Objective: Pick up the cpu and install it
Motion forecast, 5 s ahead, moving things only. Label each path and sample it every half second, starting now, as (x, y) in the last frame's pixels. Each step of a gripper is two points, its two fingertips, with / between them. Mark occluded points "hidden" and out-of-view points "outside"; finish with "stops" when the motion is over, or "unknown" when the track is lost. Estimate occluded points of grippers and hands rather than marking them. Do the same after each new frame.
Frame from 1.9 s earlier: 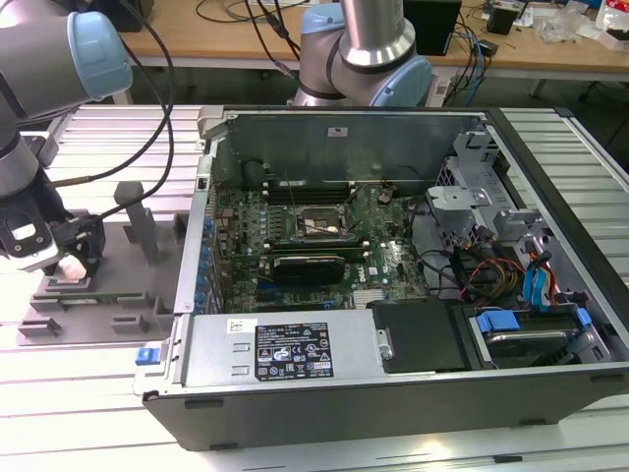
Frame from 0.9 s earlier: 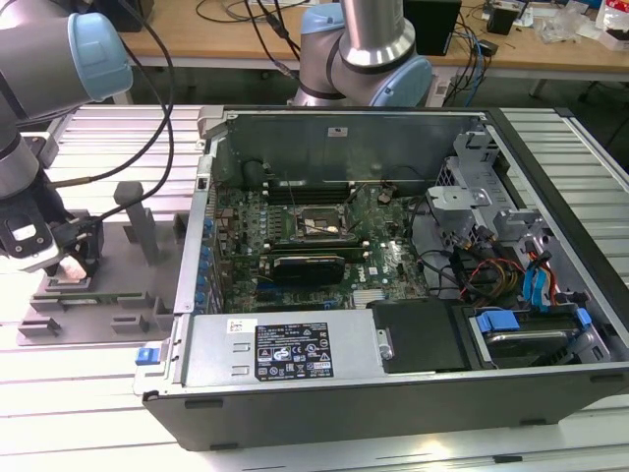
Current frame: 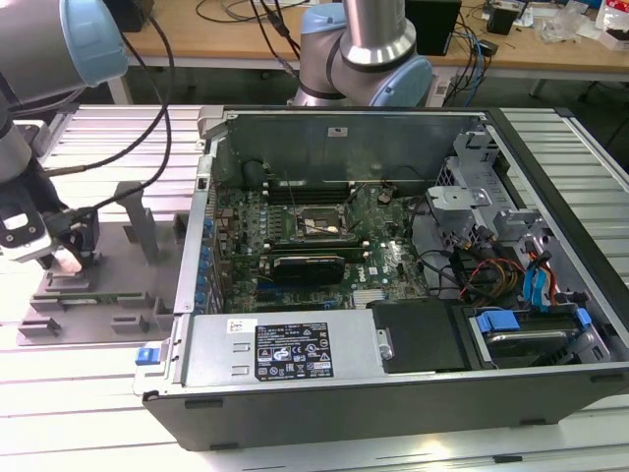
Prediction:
silver square CPU: (67, 265) (55, 250) (41, 231) (27, 210) (11, 184) (1, 168) hidden hidden hidden hidden hidden
gripper: (94, 269)/(61, 271) (85, 256)/(51, 258) (73, 238)/(37, 239) (59, 217)/(21, 218) (47, 197)/(6, 198) (32, 174)/outside (18, 152)/outside (9, 139)/outside (9, 139)/outside (2, 127)/outside outside

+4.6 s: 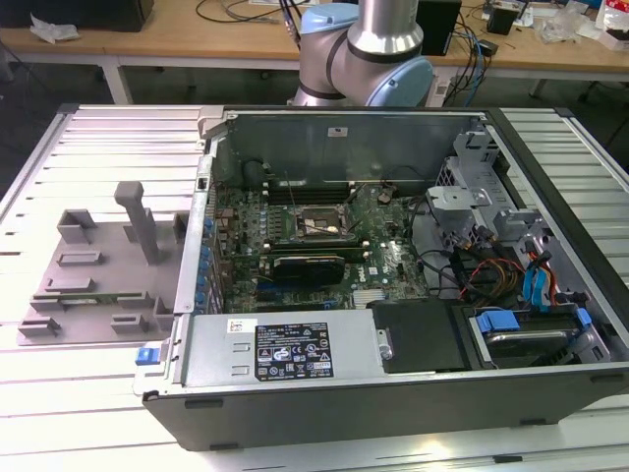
silver square CPU: hidden hidden hidden hidden hidden hidden hidden (0, 77) (0, 77) (7, 77) (17, 78)
gripper: (1, 126)/outside outside outside outside (2, 94)/outside (16, 94)/outside (28, 94)/outside (31, 94)/outside (31, 94)/outside (34, 94)/outside (55, 94)/(3, 94)

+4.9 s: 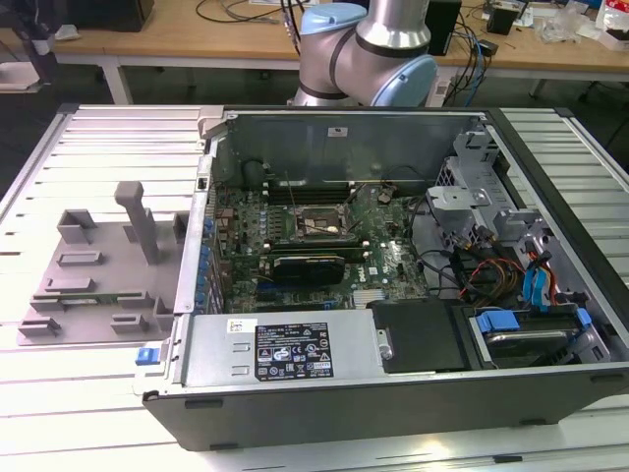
silver square CPU: (15, 78) (28, 78) (42, 78) (56, 78) (70, 78) (90, 78) (114, 79) (119, 79) (126, 79) (145, 79) (159, 79)
gripper: (50, 94)/outside (71, 93)/(20, 94) (79, 93)/(28, 94) (95, 93)/(44, 94) (108, 93)/(57, 94) (125, 93)/(75, 93) (143, 93)/(93, 93) (154, 93)/(104, 93) (162, 93)/(112, 93) (176, 93)/(127, 93) (189, 93)/(140, 93)

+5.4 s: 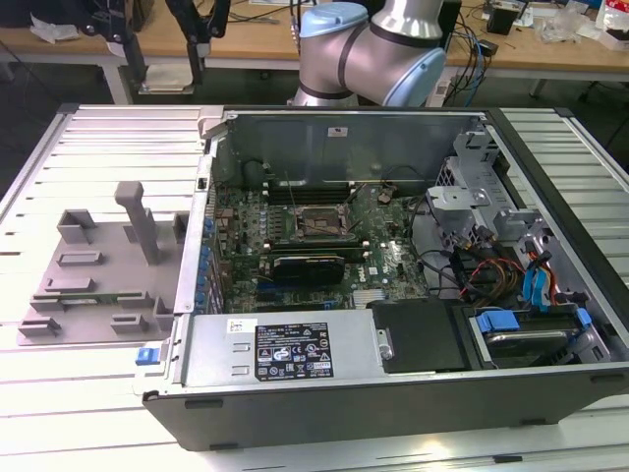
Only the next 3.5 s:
silver square CPU: (168, 79) (179, 79) (191, 79) (206, 79) (236, 79) (268, 90) (298, 107) (314, 120)
gripper: (197, 93)/(149, 93) (210, 92)/(162, 93) (220, 92)/(172, 93) (230, 92)/(182, 93) (258, 92)/(211, 93) (284, 97)/(238, 97) (317, 115)/(273, 116) (331, 126)/(288, 127)

